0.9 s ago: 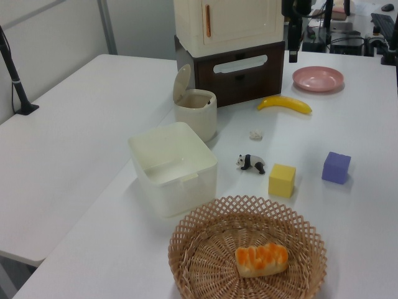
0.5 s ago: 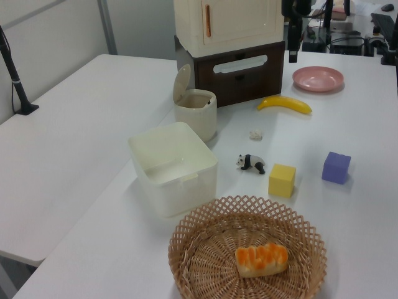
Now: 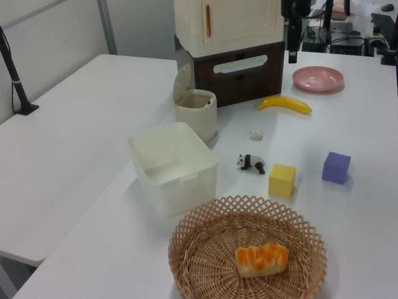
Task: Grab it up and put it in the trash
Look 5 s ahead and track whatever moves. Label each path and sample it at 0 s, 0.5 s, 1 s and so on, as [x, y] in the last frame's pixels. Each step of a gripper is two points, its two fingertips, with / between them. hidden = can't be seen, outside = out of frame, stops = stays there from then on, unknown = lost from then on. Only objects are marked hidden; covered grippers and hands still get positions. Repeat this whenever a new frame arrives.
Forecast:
crumpled white paper ball: [256, 135] [256, 135] [256, 135] [256, 135] [256, 135] [256, 135] [255, 134] [254, 132] [251, 121] [248, 97] [251, 76]
gripper: [295, 50]/[292, 63] [289, 55]/[285, 68] [277, 68]/[273, 81] [271, 96]/[268, 111] [263, 114]/[260, 128] [262, 123]/[260, 136] [261, 127]/[259, 137] [259, 129]/[258, 134] [254, 121]/[254, 125] [252, 95]/[252, 98] [256, 72]/[256, 75]

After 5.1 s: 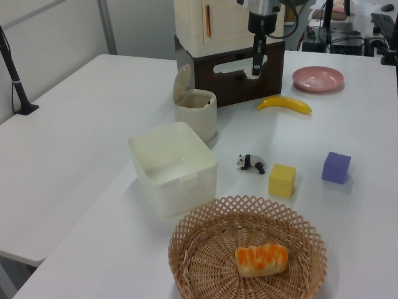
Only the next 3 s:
crumpled white paper ball: [252, 73] [217, 61] [203, 75] hidden hidden hidden hidden
gripper: [256, 72]/[256, 75] [220, 60]/[218, 63] [205, 76]/[203, 78] [207, 75]/[200, 85] [213, 64]/[203, 76] [260, 62]/[253, 74] [286, 59]/[280, 71]

